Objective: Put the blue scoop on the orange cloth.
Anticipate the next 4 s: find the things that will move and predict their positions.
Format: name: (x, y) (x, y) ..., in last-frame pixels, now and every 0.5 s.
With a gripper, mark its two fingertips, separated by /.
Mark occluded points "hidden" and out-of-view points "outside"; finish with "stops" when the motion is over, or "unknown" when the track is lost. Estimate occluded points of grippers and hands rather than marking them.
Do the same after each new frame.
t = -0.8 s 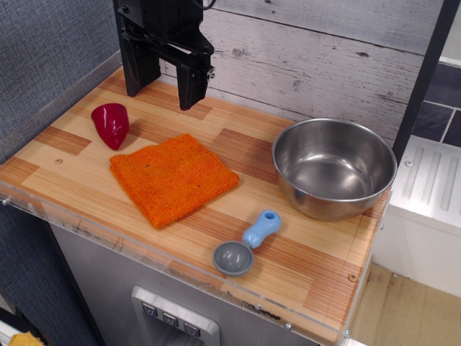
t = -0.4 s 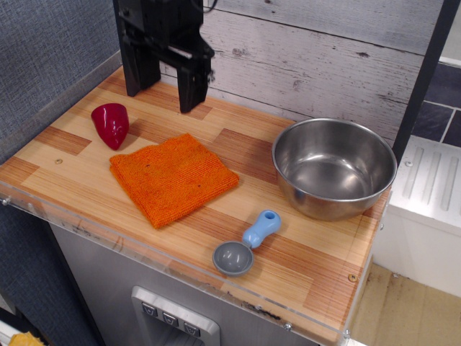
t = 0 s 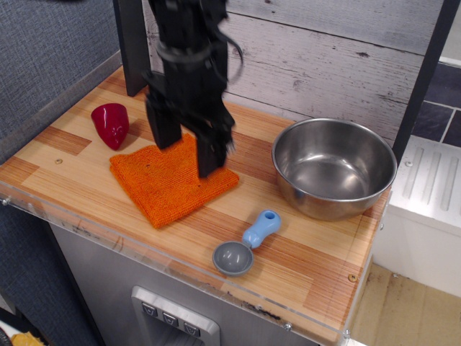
blue-handled gray scoop: (246, 244) (246, 244) (246, 244) (239, 236) (210, 198) (180, 160) (165, 141) (159, 156) (158, 159)
black robot gripper: (167, 146)/(209, 173) (196, 205)/(238, 240) (226, 229)/(267, 270) (227, 235)/(256, 261) (200, 198)/(226, 218) (174, 160)/(197, 174) (160, 141)/(181, 153) (147, 112)/(185, 131) (142, 87)/(183, 107)

